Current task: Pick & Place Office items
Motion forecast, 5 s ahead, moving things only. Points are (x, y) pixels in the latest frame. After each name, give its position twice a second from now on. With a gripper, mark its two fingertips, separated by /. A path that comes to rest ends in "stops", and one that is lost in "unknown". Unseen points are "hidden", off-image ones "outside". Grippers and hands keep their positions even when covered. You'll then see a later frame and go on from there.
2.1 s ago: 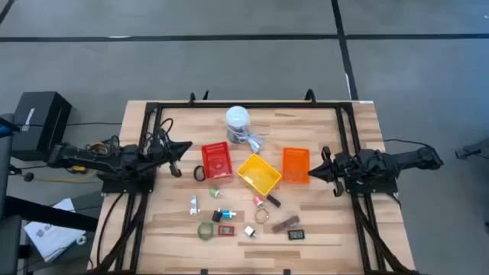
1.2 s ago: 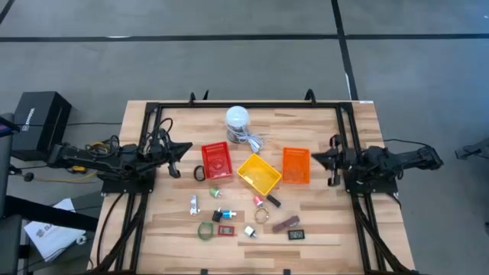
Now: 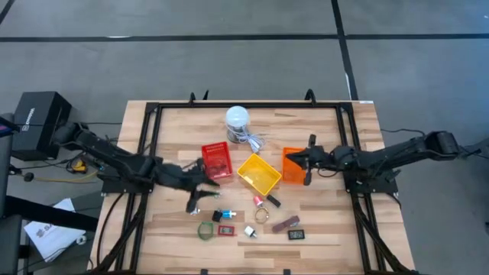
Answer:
green wristband: (206, 231) (206, 231) (206, 231) (206, 230) (209, 222) (215, 192) (218, 158) (216, 159) (217, 160) stops
robot's left gripper: (220, 188)/(219, 195) (212, 217)/(211, 224) (210, 221)/(209, 227) (208, 221)/(207, 227) (208, 224)/(208, 225) (220, 176)/(221, 178) (219, 148)/(219, 149) (217, 152)/(218, 154) stops
robot's right gripper: (285, 155)/(285, 155) (273, 158)/(273, 158) (269, 159)/(269, 159) stops

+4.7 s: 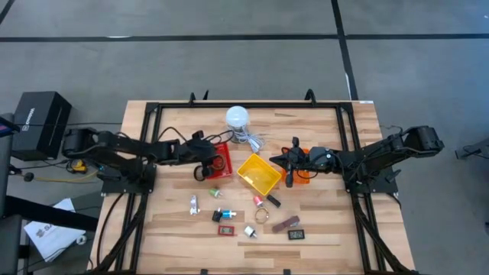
robot's right gripper: (269, 159)/(269, 159) (269, 163)/(270, 159) (268, 181)/(268, 176) (272, 194)/(272, 190) (272, 213)/(271, 206) (263, 219)/(261, 207) (253, 239)/(253, 229) (246, 237)/(247, 227) (246, 233)/(249, 224) stops

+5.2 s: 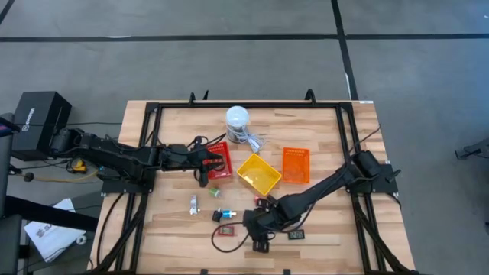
robot's right gripper: (251, 235)/(252, 223) (258, 240)/(261, 228) (259, 239)/(262, 228) (267, 238)/(265, 225) (283, 238)/(274, 228) (280, 234)/(270, 229) (279, 233)/(268, 228) (278, 235)/(267, 232) (278, 234)/(267, 231) (277, 238)/(266, 234) (275, 237)/(266, 233)

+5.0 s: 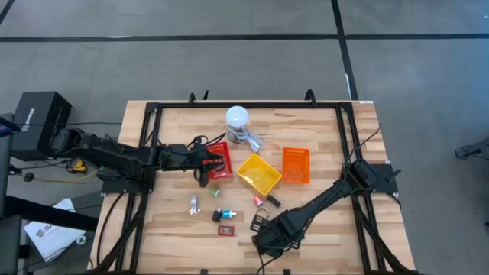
robot's right gripper: (275, 237)/(266, 233) (276, 236)/(267, 231) (274, 238)/(266, 234) (275, 237)/(268, 232) (275, 237)/(268, 233) (271, 222)/(266, 217) (268, 185)/(264, 179) (258, 175)/(254, 170) (256, 176)/(251, 169) (256, 173)/(253, 162) (270, 188)/(270, 176)

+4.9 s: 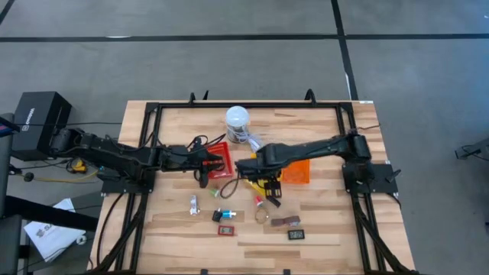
robot's right gripper: (271, 183)/(270, 172) (280, 197)/(282, 186) (278, 200)/(282, 190) (274, 204)/(279, 194) (274, 208)/(279, 198) (274, 210)/(278, 200) (272, 206)/(276, 198) (272, 203)/(274, 199) (273, 203)/(274, 200) (286, 192)/(287, 190) (296, 169)/(298, 167)

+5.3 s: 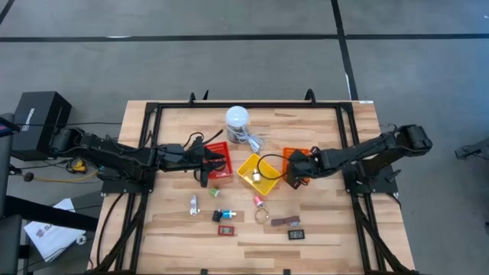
robot's left gripper: (225, 157)/(226, 161) (225, 157)/(226, 161) (226, 160)/(227, 164) (225, 172)/(225, 177) (222, 183)/(221, 188) (216, 178)/(215, 186) (200, 179)/(202, 185) (199, 177)/(201, 182) (200, 177)/(201, 182) (200, 180)/(200, 180) (204, 171)/(204, 171)
robot's right gripper: (295, 168)/(297, 166) (291, 169)/(293, 166) (283, 168)/(284, 159) (291, 173)/(292, 164) (291, 175)/(291, 165) (289, 176)/(289, 167) (287, 176)/(287, 167) (282, 162)/(283, 153) stops

